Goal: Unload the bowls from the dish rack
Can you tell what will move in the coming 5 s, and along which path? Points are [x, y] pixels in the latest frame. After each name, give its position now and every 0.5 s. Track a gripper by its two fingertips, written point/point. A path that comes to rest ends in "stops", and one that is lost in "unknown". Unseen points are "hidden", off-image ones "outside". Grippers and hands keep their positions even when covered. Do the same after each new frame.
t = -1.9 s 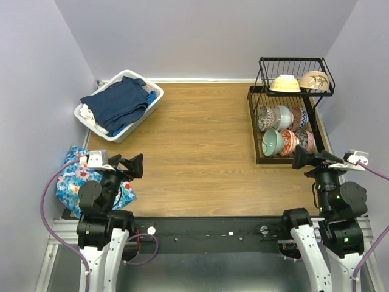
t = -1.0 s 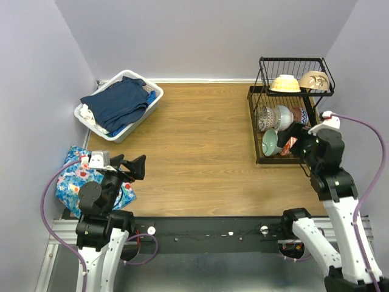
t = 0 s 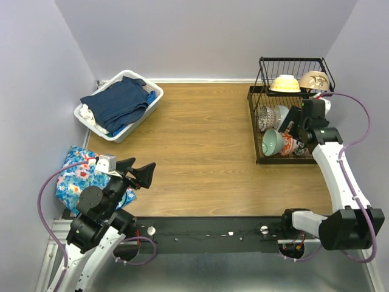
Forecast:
pink bowl with black leaf pattern: [305, 142] [305, 142] [305, 142] [305, 142] [305, 142] [305, 142] [305, 142] [306, 142] [308, 141] [311, 135] [313, 126]
robot's left gripper: [135, 158]/[154, 162] [135, 158]/[154, 162] [140, 158]/[158, 163] stops
robot's right gripper: [285, 128]/[305, 138] [315, 132]/[335, 143] [301, 137]/[318, 145] [299, 138]/[315, 146] [301, 138]/[317, 144] [299, 138]/[313, 143] [298, 138]/[312, 143] [300, 138]/[312, 142] [303, 138]/[316, 142] [309, 133]/[322, 138] [313, 121]/[326, 129]

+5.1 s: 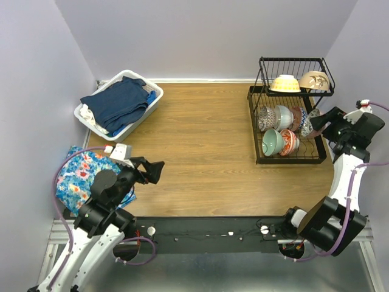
pink bowl with black leaf pattern: [313, 124] [276, 120] [247, 144] [240, 145] [238, 145] [229, 147] [198, 126] [190, 124] stops
robot's left gripper: [144, 157]/[163, 161] [169, 141]/[187, 141] [209, 135]/[224, 133] [227, 142]/[240, 140] [235, 142]/[235, 142] [220, 145]/[220, 145] [184, 124]/[184, 124] [179, 128]/[179, 127] [172, 129]/[187, 124] [157, 127]/[175, 125] [144, 146]/[163, 147]
robot's right gripper: [312, 119]/[324, 127] [279, 118]/[288, 123] [251, 139]/[257, 143] [245, 141]/[249, 144] [244, 140]/[248, 143] [243, 139]/[250, 142] [245, 139]/[259, 140] [247, 142]/[262, 142] [250, 142]/[267, 142] [265, 135]/[285, 138] [274, 132]/[294, 138]

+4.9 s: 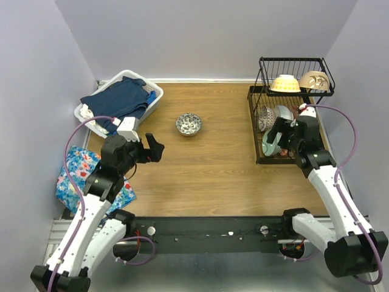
orange and white bowl: [289, 142] [289, 142] [289, 142] [289, 142] [288, 143] [289, 144] [292, 142] [297, 133] [279, 123] [255, 131] [243, 137]
robot's left gripper: [144, 144]/[163, 145] [147, 157]/[166, 159] [146, 156]/[165, 158] [146, 155]/[165, 158] [146, 155]/[165, 158] [146, 156]/[165, 158] [146, 156]/[165, 158] [148, 156]/[167, 158] [160, 148]/[178, 147] [202, 139]/[218, 138] [226, 141]/[240, 137]
robot's right gripper: [270, 133]/[291, 139] [292, 129]/[310, 138] [290, 130]/[304, 139] [285, 135]/[299, 143] [284, 136]/[294, 140] [285, 136]/[297, 141] [291, 134]/[303, 140] [297, 124]/[308, 132] [283, 115]/[292, 122] [259, 125]/[264, 131] [249, 128]/[252, 134]

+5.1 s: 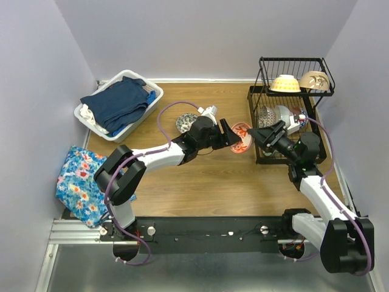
orange and white bowl: [241, 137] [236, 140] [211, 132] [189, 123] [195, 117] [191, 120] [188, 122] stops
robot's left gripper: [230, 141]/[240, 138] [233, 139]/[233, 139] [191, 134]/[191, 134] [178, 121]/[178, 121] [184, 118]/[184, 118] [179, 121]/[181, 121] [174, 117]/[185, 116] [171, 119]/[181, 118] [161, 125]/[172, 124] [145, 148]/[164, 148] [144, 149]/[163, 149]
robot's right gripper: [248, 130]/[250, 136] [247, 131]/[249, 138] [250, 135]/[262, 139] [251, 146]/[264, 150] [248, 151]/[261, 154] [248, 150]/[261, 152] [248, 150]/[261, 151] [249, 148]/[264, 150] [265, 137]/[284, 141] [268, 137]/[288, 141] [272, 136]/[290, 142]

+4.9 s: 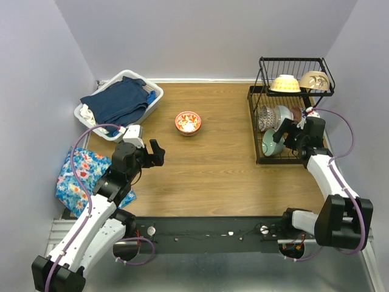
mint green bowl: [273, 142] [273, 142] [274, 142] [277, 144] [267, 142] [253, 139] [238, 144] [231, 150] [219, 154] [195, 151] [179, 148]
robot's left gripper: [144, 150]/[163, 150] [144, 148]/[164, 148] [144, 148]/[164, 148] [145, 148]/[164, 148] [149, 150]/[168, 150] [170, 148]/[187, 147] [206, 149]/[223, 149] [219, 151]/[225, 150] [216, 153]/[216, 153] [183, 153]/[183, 153] [166, 151]/[166, 151]
robot's right gripper: [274, 135]/[292, 141] [270, 137]/[286, 144] [269, 138]/[282, 142] [272, 141]/[285, 145] [276, 132]/[290, 137] [257, 130]/[265, 135] [240, 141]/[246, 145] [232, 148]/[237, 151] [232, 151]/[240, 153] [236, 148]/[248, 149] [236, 149]/[249, 150]

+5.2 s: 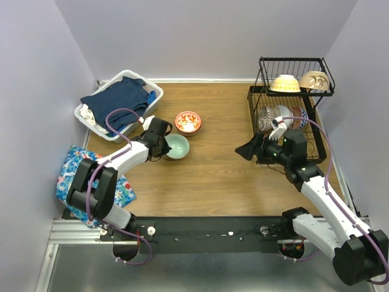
blue patterned bowl with reddish interior: [298, 119] [298, 119] [298, 119] [298, 119] [298, 119] [298, 119] [298, 119] [298, 119] [298, 119] [301, 119] [306, 119]
robot's left gripper: [165, 150]/[165, 150] [156, 152]/[168, 147] [144, 149]/[164, 145] [145, 149]/[165, 150] [146, 145]/[165, 149] [146, 145]/[166, 149] [147, 145]/[166, 149] [146, 145]/[166, 149] stops
robot's right gripper: [236, 150]/[249, 150] [242, 144]/[257, 145] [257, 135]/[276, 138] [288, 125]/[306, 134] [301, 123]/[315, 133] [299, 119]/[313, 124] [296, 117]/[310, 121] [294, 117]/[306, 120] [295, 116]/[304, 118] [298, 115]/[309, 117] [300, 119]/[311, 123]

